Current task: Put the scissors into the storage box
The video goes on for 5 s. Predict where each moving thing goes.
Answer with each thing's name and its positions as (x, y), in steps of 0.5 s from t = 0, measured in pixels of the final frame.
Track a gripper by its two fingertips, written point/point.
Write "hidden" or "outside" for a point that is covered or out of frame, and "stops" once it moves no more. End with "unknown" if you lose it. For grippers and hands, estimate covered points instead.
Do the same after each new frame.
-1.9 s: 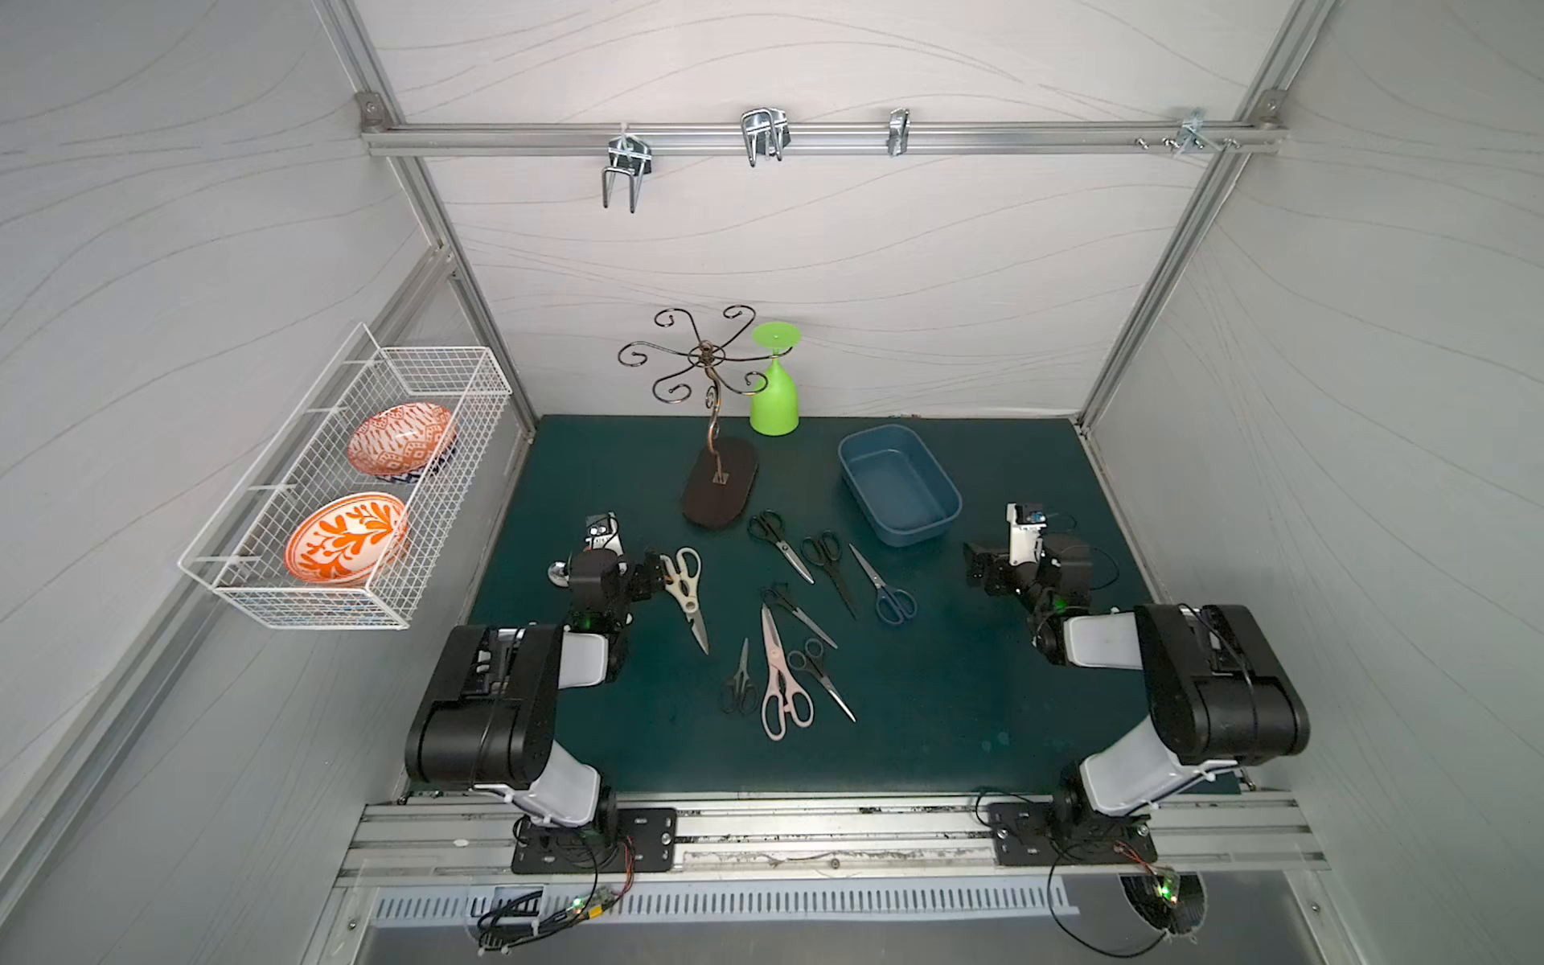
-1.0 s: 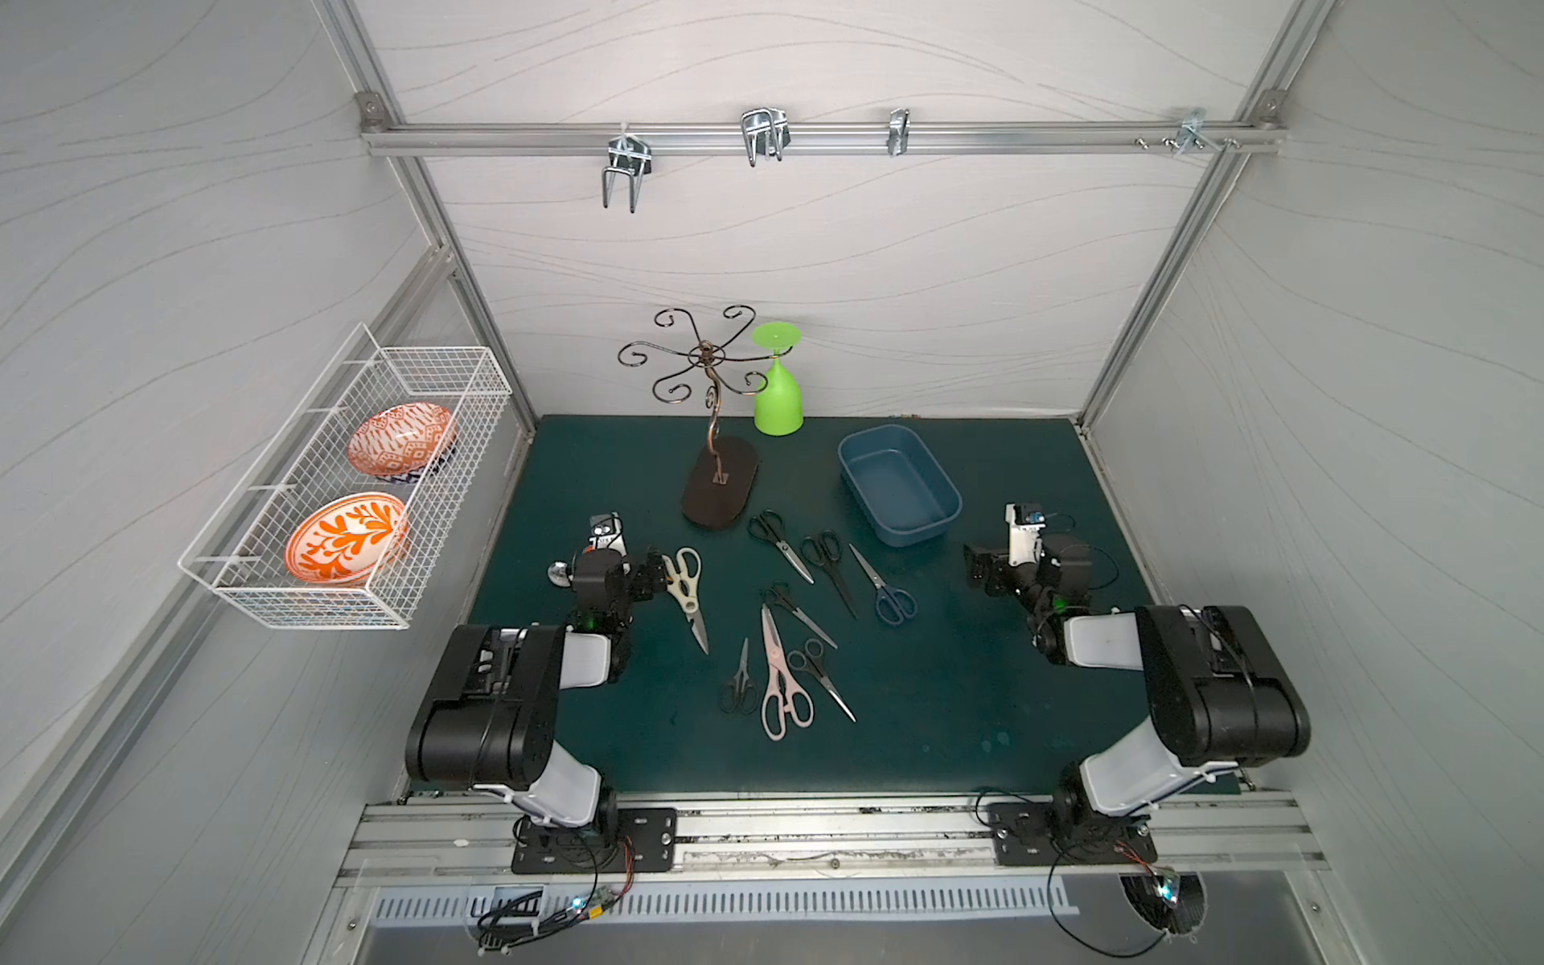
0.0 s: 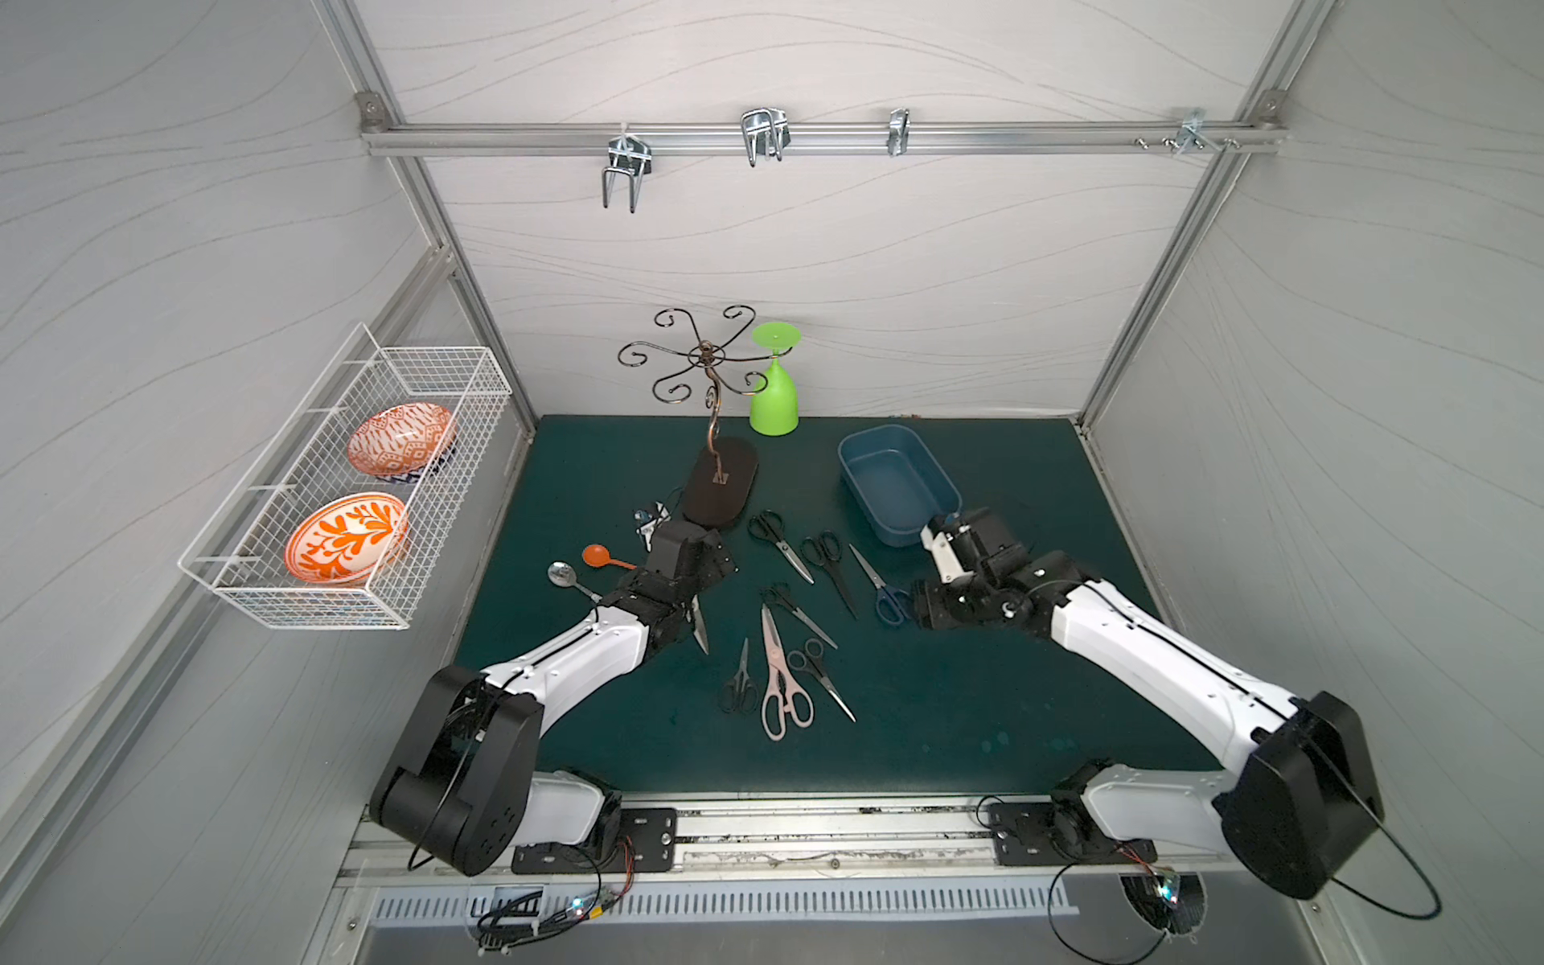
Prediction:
right gripper: (919, 625)/(912, 596) (894, 628)/(905, 605) (877, 626)/(900, 609) (876, 622)/(898, 608) (877, 624)/(893, 613) (878, 628)/(887, 621) (872, 646)/(882, 638) (867, 600)/(877, 592) (879, 547)/(889, 541) (885, 517)/(895, 512) (883, 520)/(901, 511)

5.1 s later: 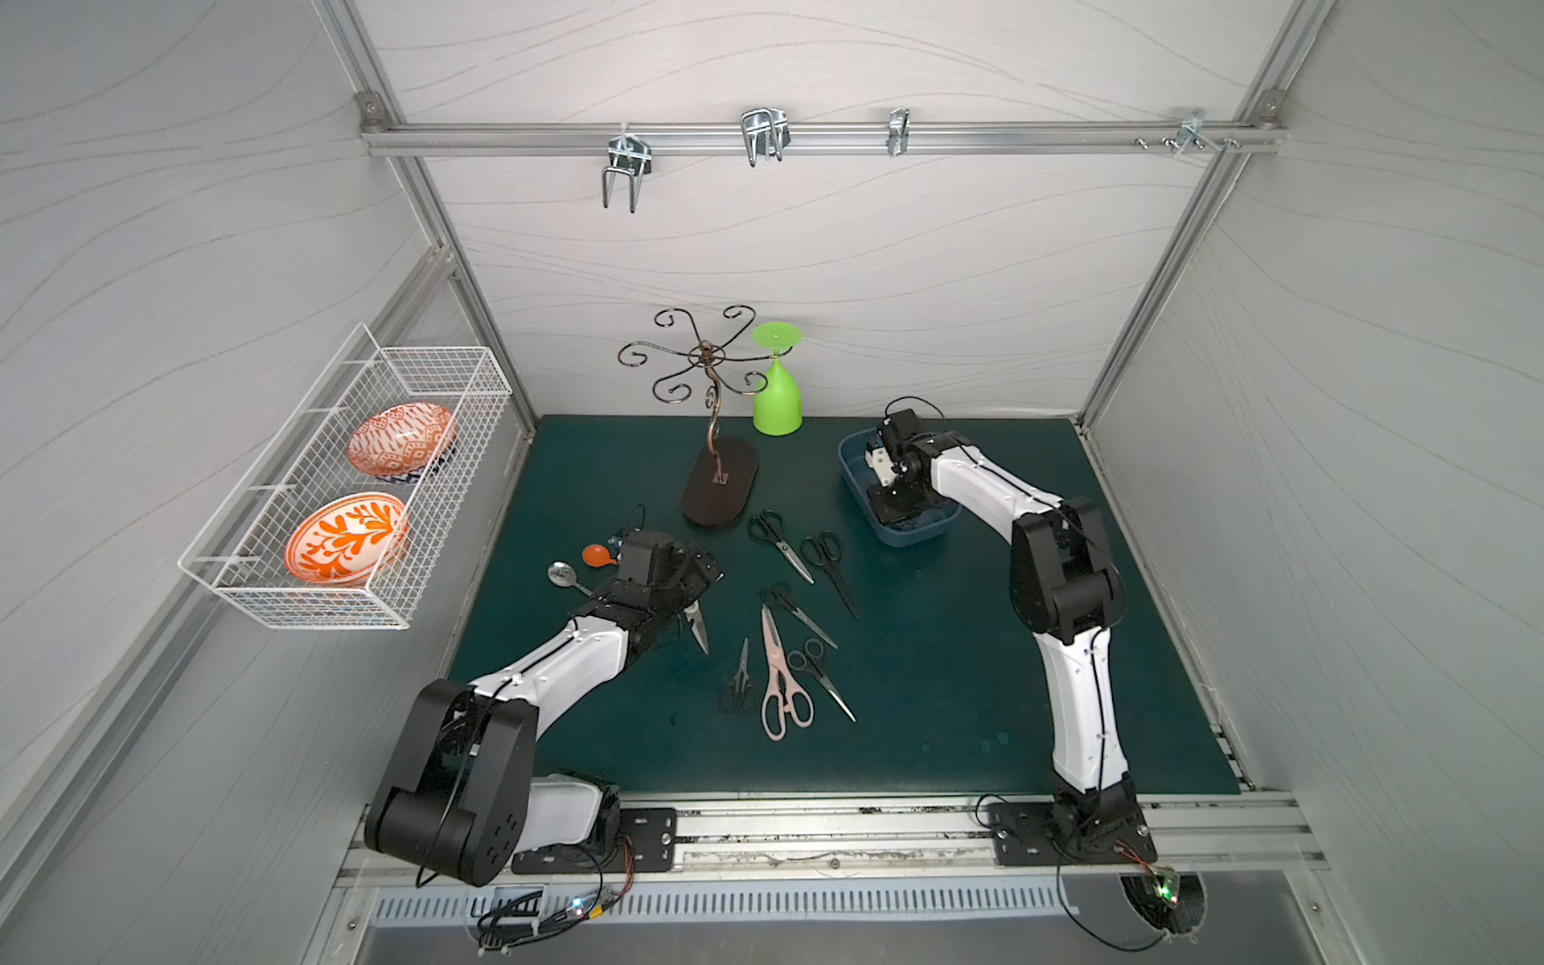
all-black scissors: (827, 567) (827, 567) (827, 567) (827, 567) (827, 567) (829, 567) (832, 567) (834, 567) (844, 556) (863, 515) (882, 482)
right gripper: (883, 521)/(902, 511) (883, 516)/(902, 507) (844, 531)/(864, 521) (822, 555)/(842, 543) (816, 560)/(835, 548) (817, 562)/(833, 551) (820, 562)/(828, 556) (822, 561)/(829, 557) (831, 547)/(838, 542) (853, 500)/(860, 496) (876, 469)/(883, 464)

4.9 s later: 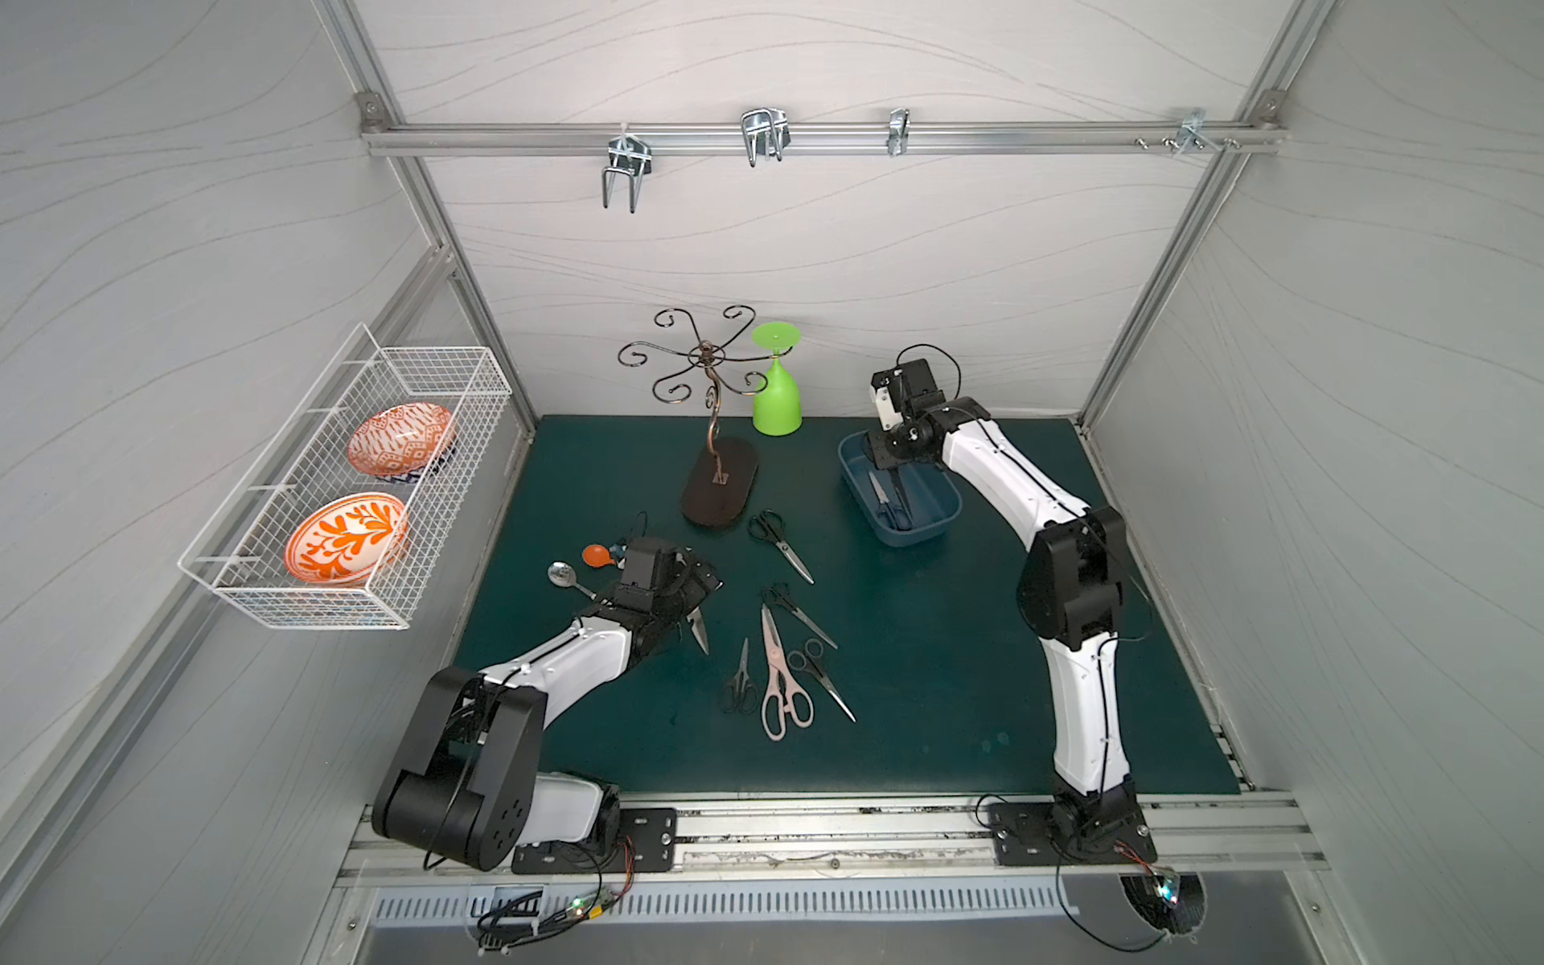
black-handled scissors with wide silver blades: (779, 543) (779, 543) (779, 543) (779, 543) (779, 543) (779, 543) (779, 543) (779, 543) (780, 543) (784, 545) (818, 562)
right gripper: (876, 466)/(883, 461) (876, 480)/(883, 475) (876, 491)/(886, 486) (876, 497)/(891, 489) (872, 499)/(889, 490) (793, 527)/(810, 517) (773, 531)/(790, 519) (772, 534)/(786, 524) (775, 536)/(782, 529) (777, 536)/(784, 531) (813, 550)/(820, 545)

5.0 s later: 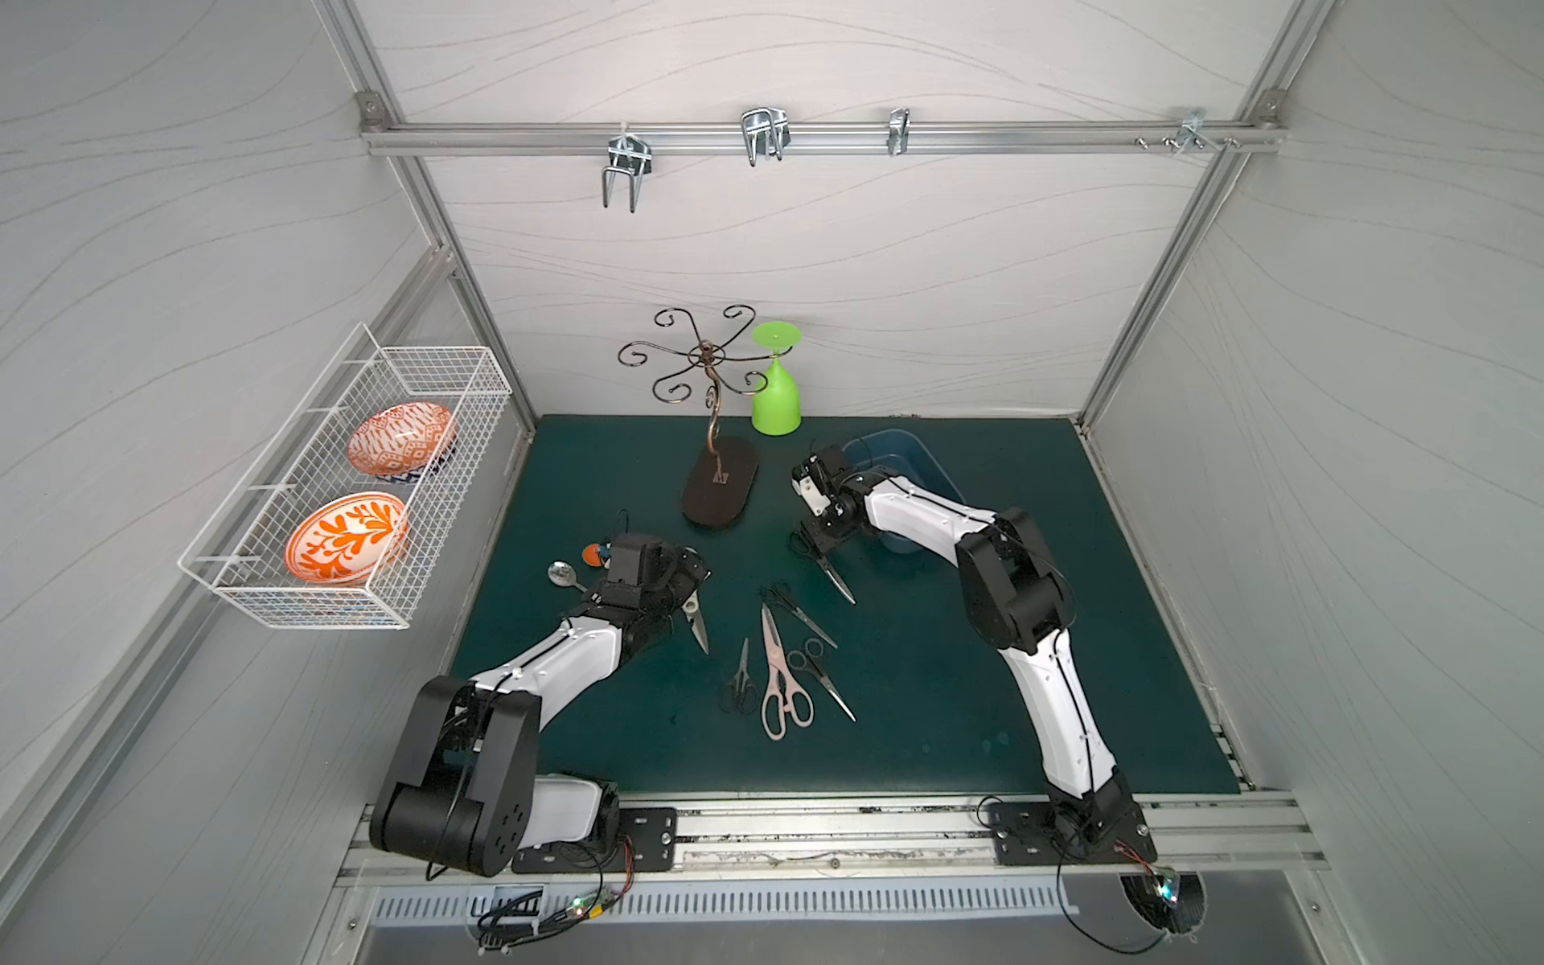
black-handled scissors with wide silver blades: (818, 562) (826, 572) (835, 568) (845, 561) (855, 554) (891, 496) (892, 492) (894, 496) hidden hidden (900, 497)
right gripper: (813, 550)/(820, 545) (819, 558)/(826, 553) (827, 554)/(834, 549) (835, 547)/(842, 542) (843, 539)/(850, 535) (881, 478)/(888, 473) (882, 475)/(890, 470) (881, 485)/(896, 479) (845, 518)/(862, 509) (807, 561)/(825, 551) (786, 592)/(806, 583)

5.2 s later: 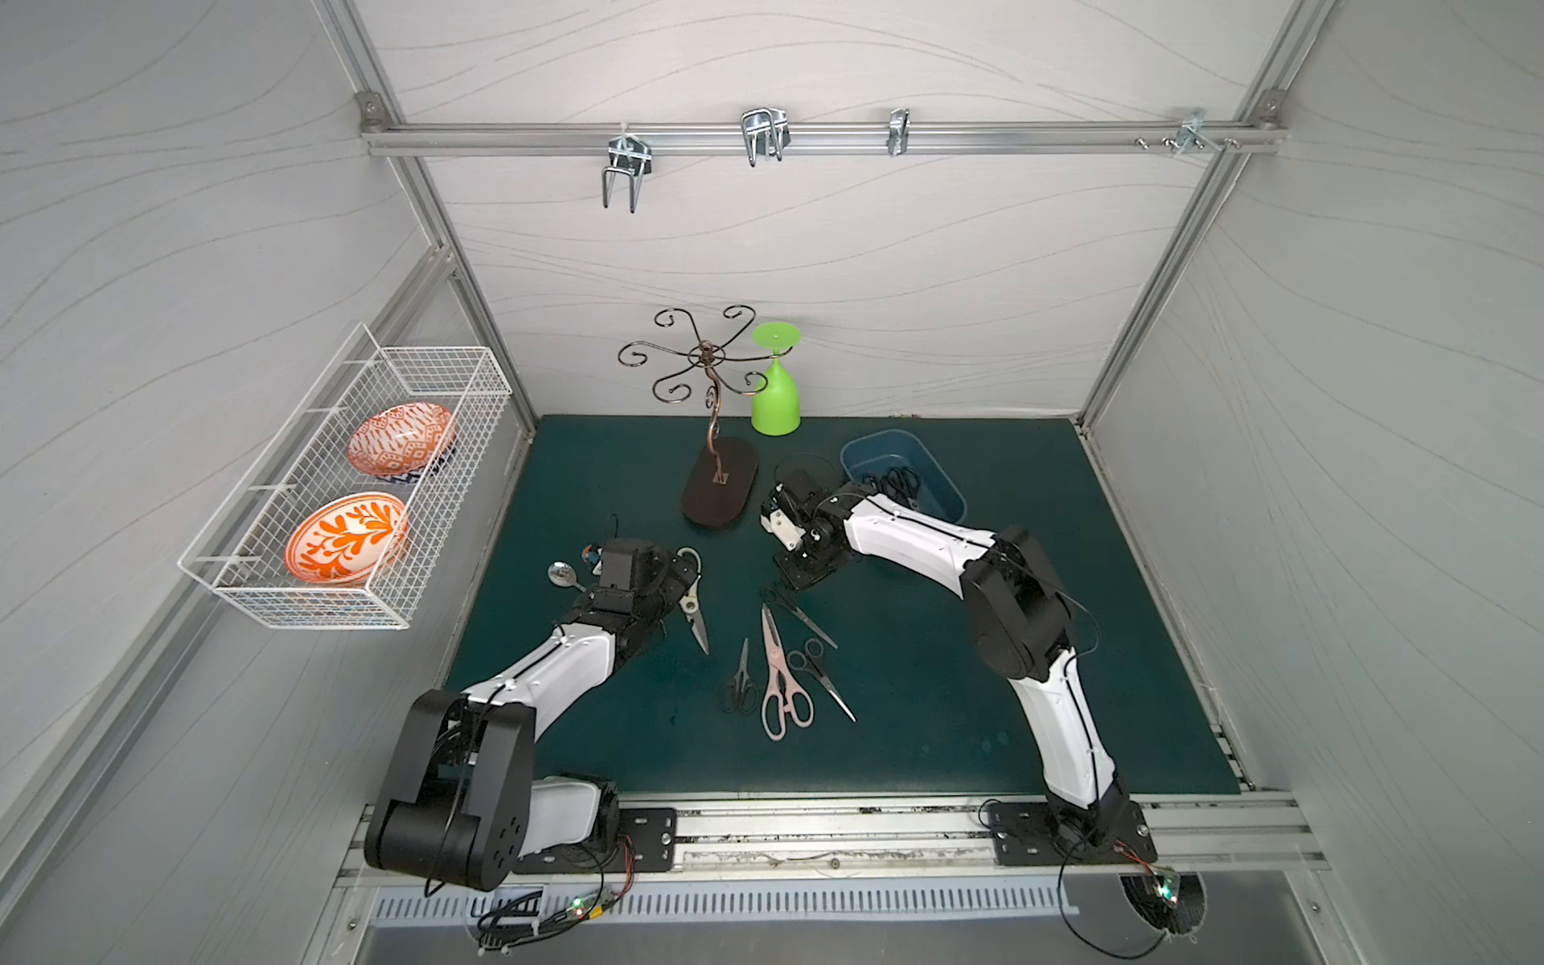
slim black-handled scissors: (796, 610) (796, 610) (797, 610) (799, 610) (791, 613) (803, 587) (842, 526) (890, 472) (897, 484) (893, 495) (893, 497)
right gripper: (782, 593)/(801, 584) (779, 596)/(796, 586) (782, 597)/(792, 591) (787, 593)/(794, 589) (784, 593)/(791, 589) (798, 567)/(805, 563) (838, 509)/(846, 505) (890, 455)/(897, 452) (893, 471)/(904, 467) (885, 489)/(903, 482) (877, 515)/(896, 507)

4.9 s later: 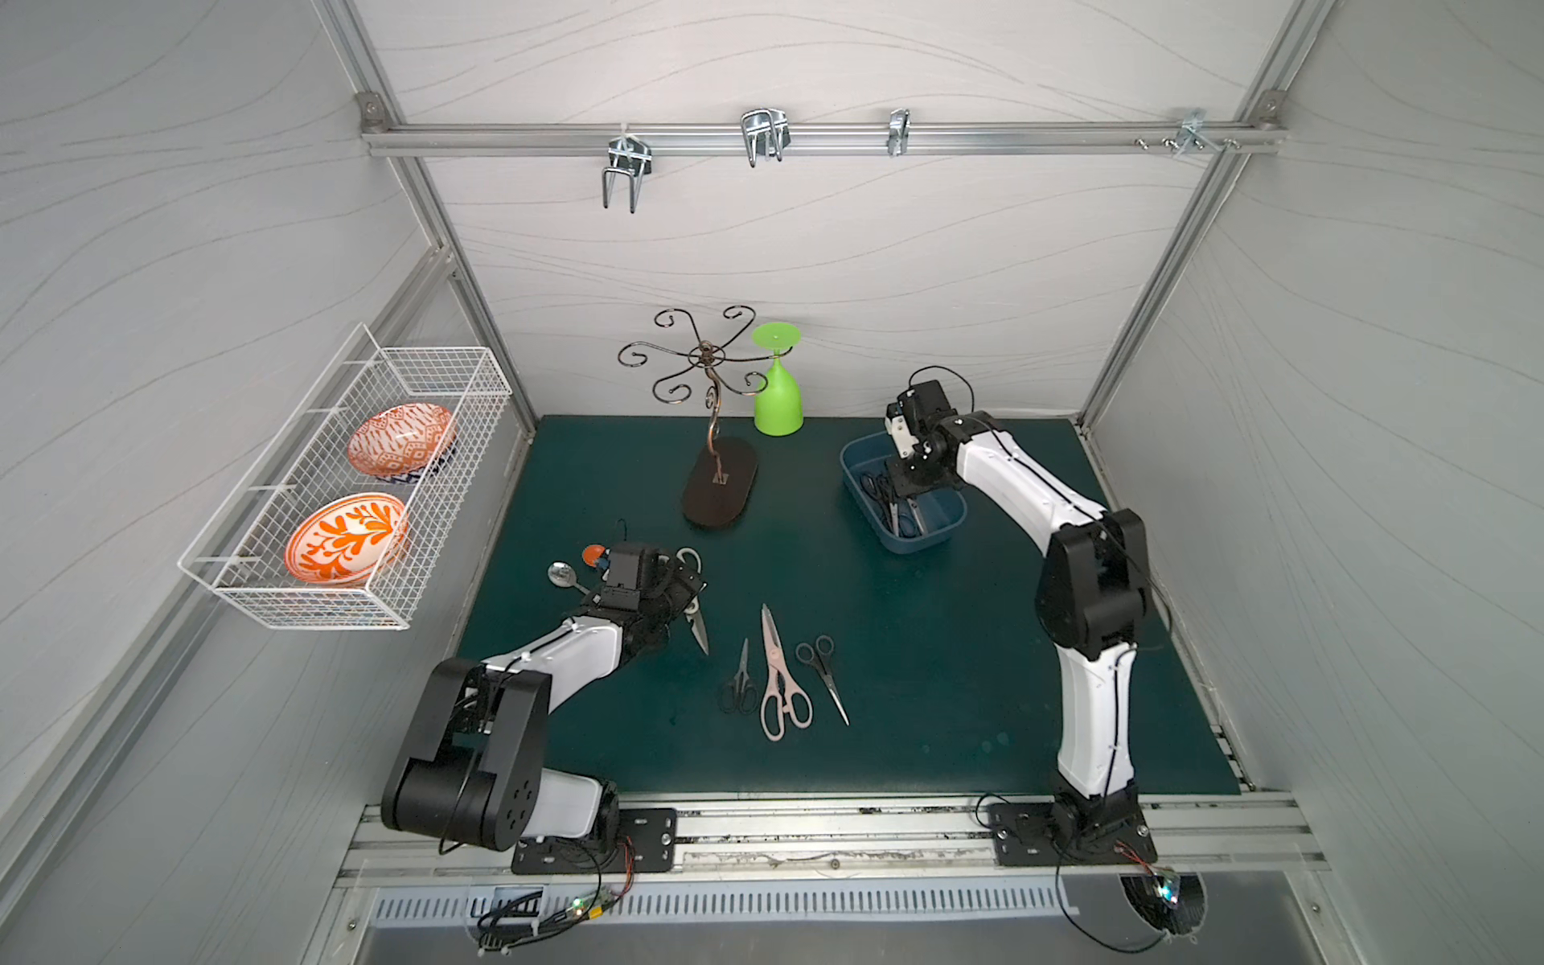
slim black-handled scissors: (825, 675) (825, 675) (825, 675) (825, 675) (825, 675) (825, 675) (825, 673) (831, 638) (865, 552) (902, 486) (900, 496)
left gripper: (692, 562)/(704, 586) (712, 567)/(724, 591) (692, 591)/(704, 615) stops
right gripper: (885, 492)/(905, 485) (842, 608)/(861, 596) (811, 666)/(830, 656) (810, 668)/(829, 659) (809, 668)/(826, 659) (811, 668)/(822, 661) (813, 666)/(821, 661) (819, 632)/(827, 627) (853, 542)/(861, 537) (892, 474)/(900, 469) (890, 488)/(900, 483)

